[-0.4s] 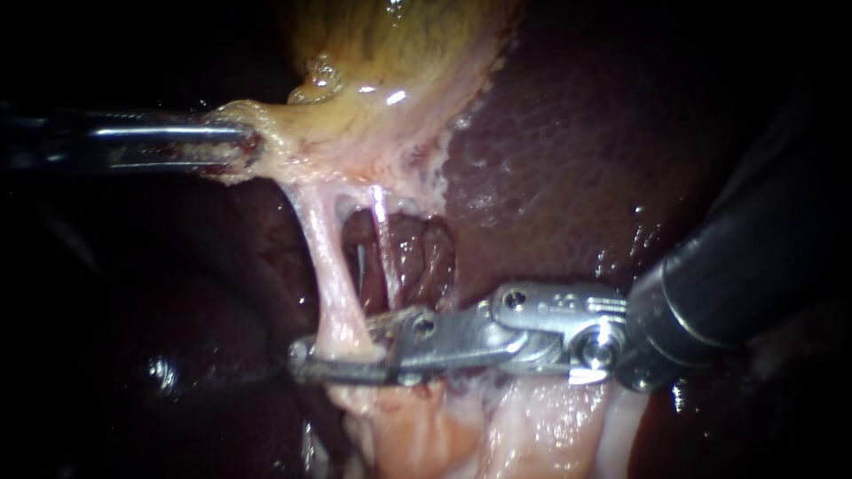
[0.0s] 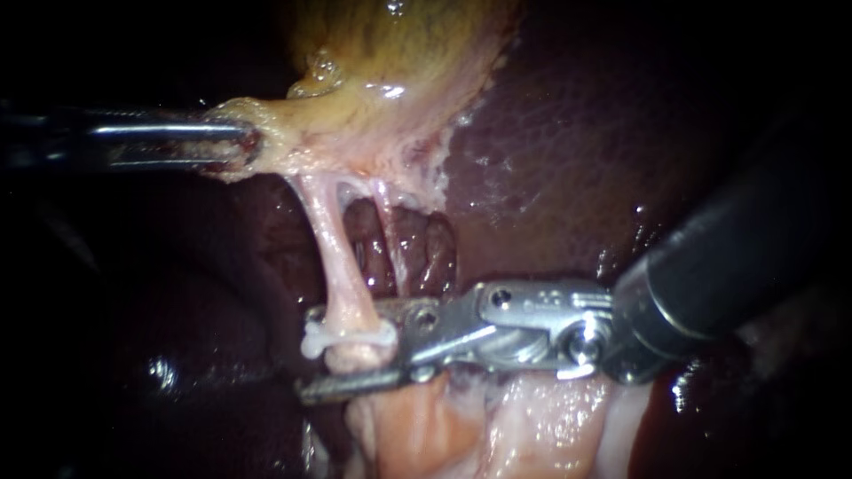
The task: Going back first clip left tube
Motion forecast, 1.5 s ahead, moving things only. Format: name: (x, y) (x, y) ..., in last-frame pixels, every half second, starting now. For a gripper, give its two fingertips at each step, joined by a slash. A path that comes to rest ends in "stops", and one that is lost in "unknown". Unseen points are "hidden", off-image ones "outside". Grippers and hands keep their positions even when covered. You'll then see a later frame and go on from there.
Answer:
yellow-green gallbladder: (382, 85) (382, 85) (385, 86) (401, 88)
thick pale pink duct: (338, 261) (339, 257) (345, 259) (372, 269)
left gripper: (260, 136)/(253, 161) (261, 136)/(254, 161) (271, 135)/(264, 161) (327, 143)/(321, 169)
right gripper: (309, 317)/(298, 394) (426, 237)/(421, 325) (517, 214)/(517, 302) (534, 213)/(534, 299)

